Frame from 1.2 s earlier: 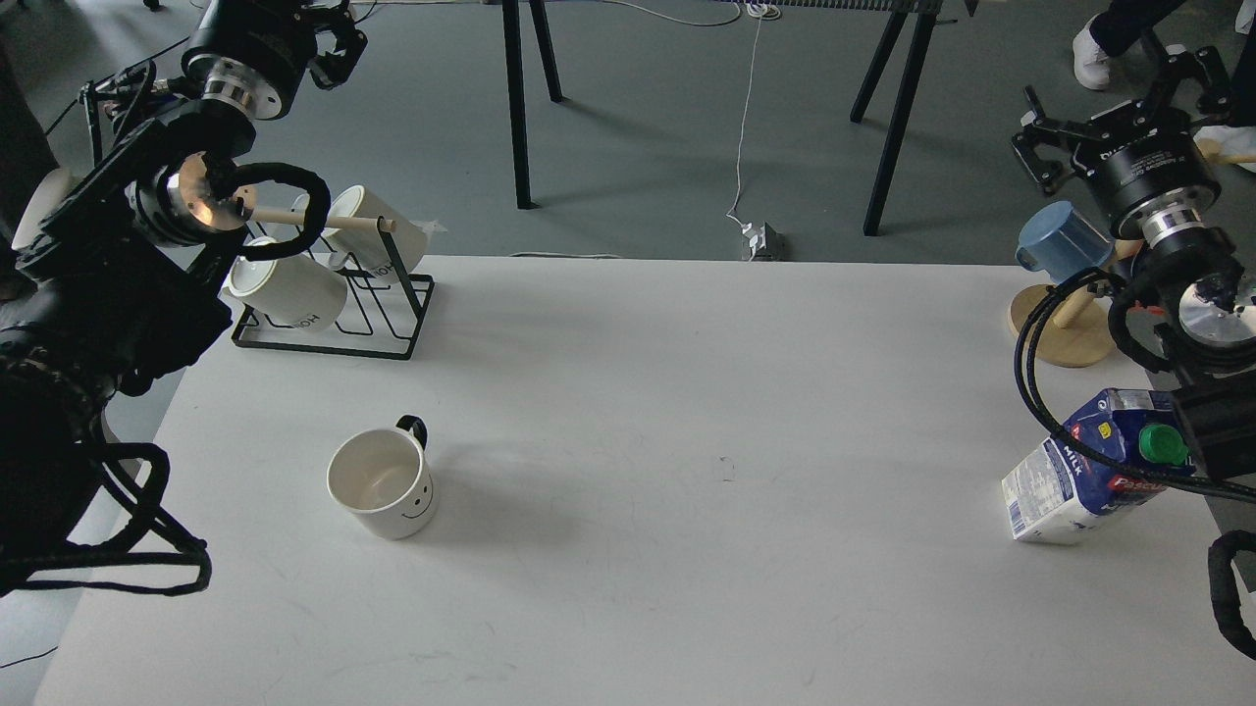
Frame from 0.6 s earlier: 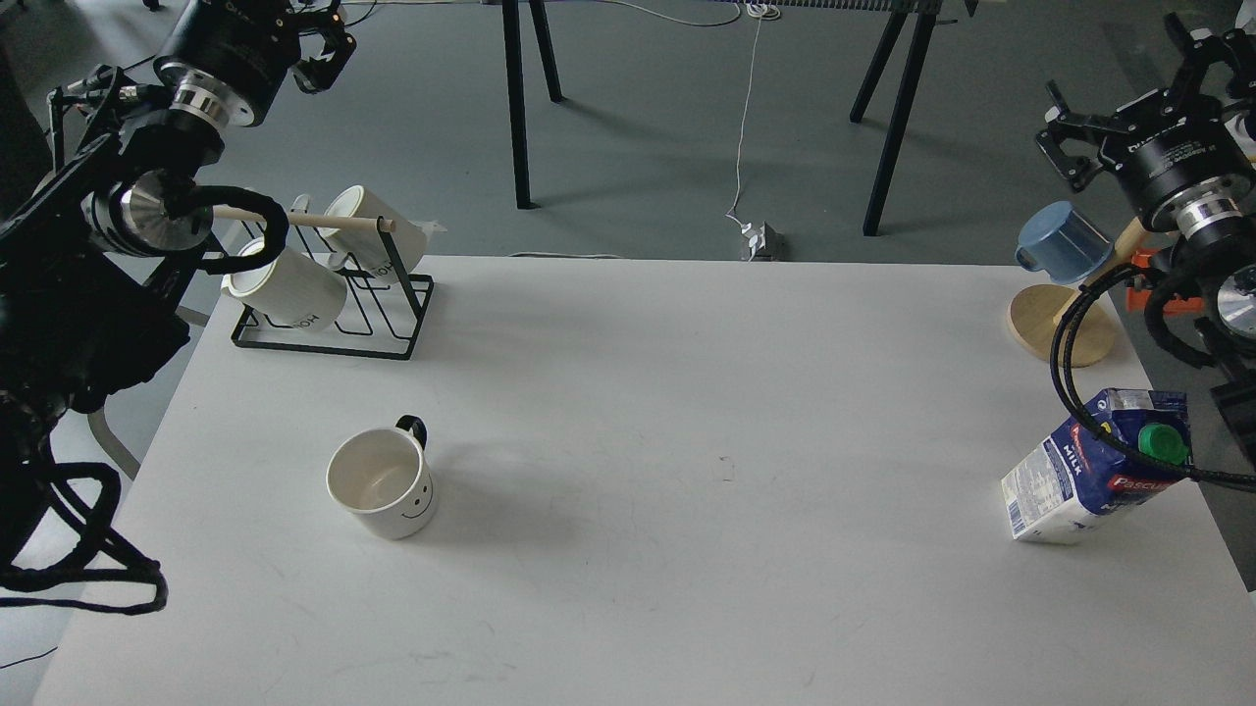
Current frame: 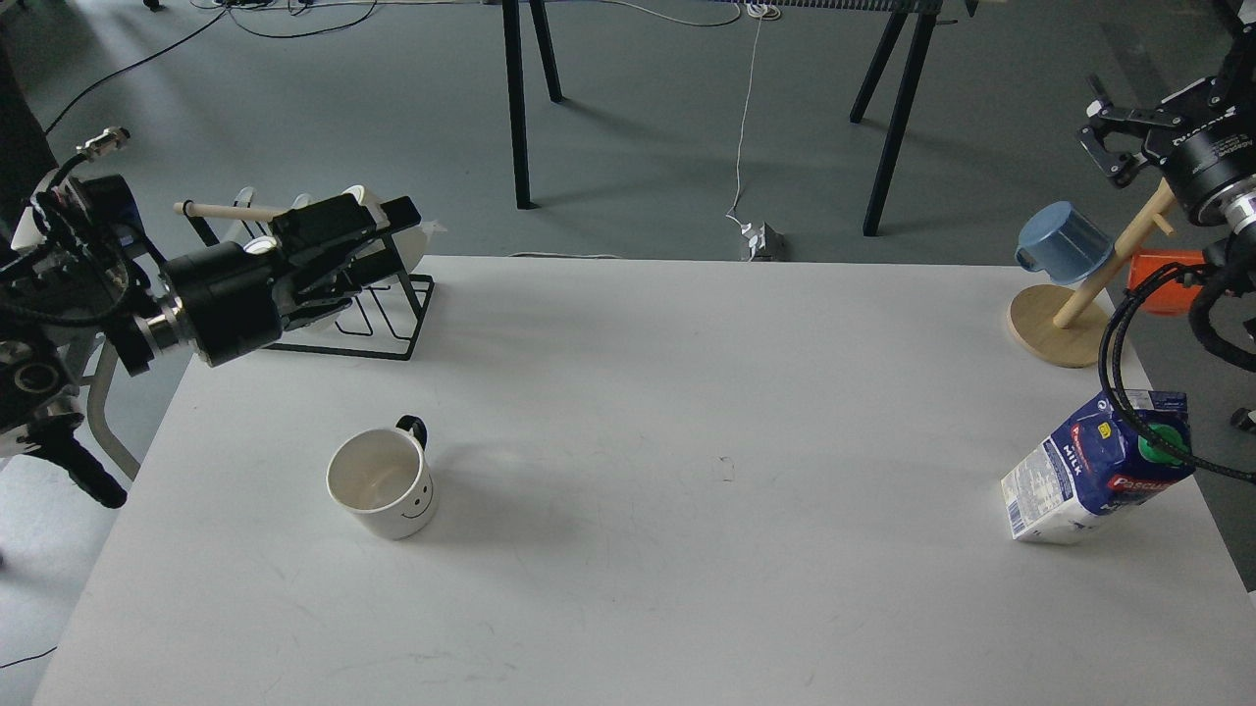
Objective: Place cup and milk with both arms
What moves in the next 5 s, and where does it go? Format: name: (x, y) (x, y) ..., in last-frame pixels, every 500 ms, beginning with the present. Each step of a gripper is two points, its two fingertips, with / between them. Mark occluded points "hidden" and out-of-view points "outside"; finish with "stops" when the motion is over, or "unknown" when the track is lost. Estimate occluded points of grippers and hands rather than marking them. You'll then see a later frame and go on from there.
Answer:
white mug with black handle: (383, 482) (383, 482) (383, 482) (437, 457) (587, 434) (785, 472) (757, 528) stops
robot's left gripper: (411, 216)/(393, 261) (405, 440)/(359, 400) (370, 443)/(343, 420) (377, 445)/(376, 444) (611, 355)/(610, 354) (779, 441)/(777, 439) (744, 480)/(738, 472) (750, 487)/(726, 456) (764, 162)/(704, 159) outside outside
robot's right gripper: (1212, 10)/(1098, 78) outside/(1094, 62) outside/(1101, 61) (1208, 1)/(1093, 68) (1225, 9)/(1108, 75) (1254, 23)/(1134, 86) outside/(1152, 80) outside/(1162, 76) outside/(1235, 2) outside/(1208, 143) outside/(1254, 335)

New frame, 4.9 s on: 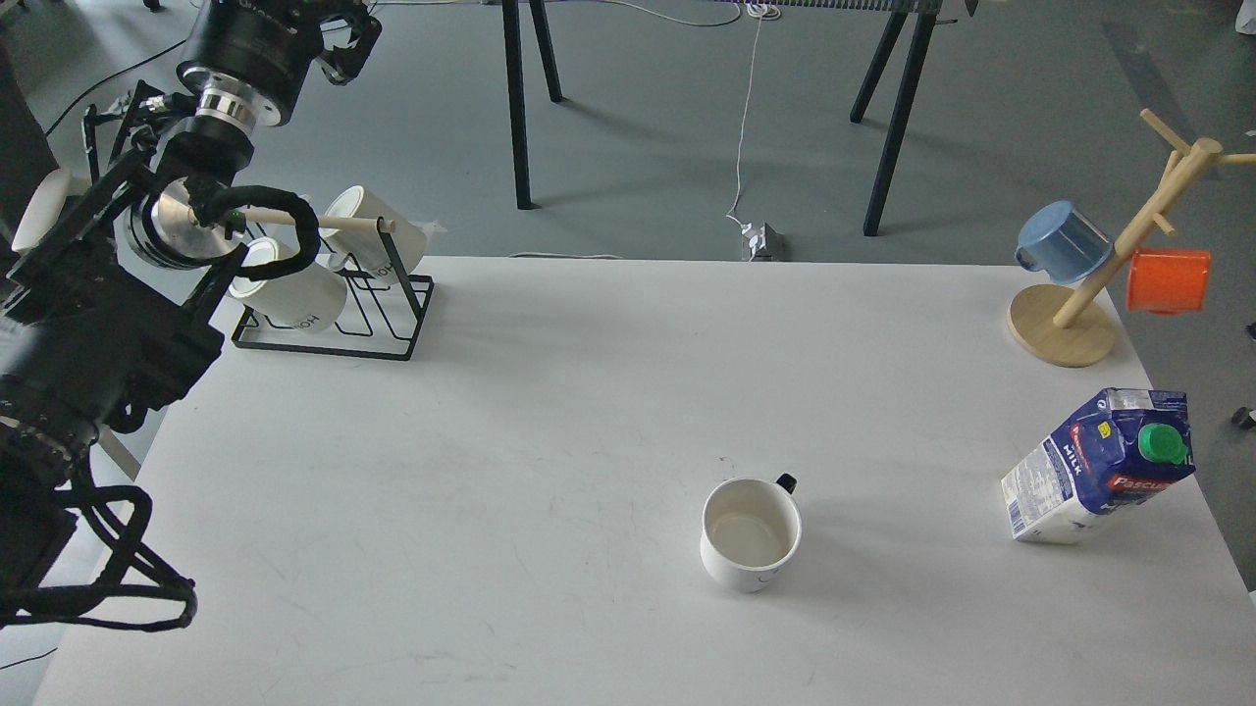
blue milk carton with green cap: (1095, 465) (1095, 465) (1095, 465) (1095, 465) (1095, 465) (1087, 466) (1017, 472) (853, 470) (843, 483) stops
robot's right gripper: outside outside/(1231, 529) (1208, 529)/(1102, 548) (1168, 506)/(1066, 525) (1173, 486)/(1072, 503) (1138, 444)/(1069, 455) (1055, 453)/(999, 466) (873, 454)/(822, 476) (880, 463)/(810, 494) (894, 479)/(810, 514) (925, 540)/(842, 577)

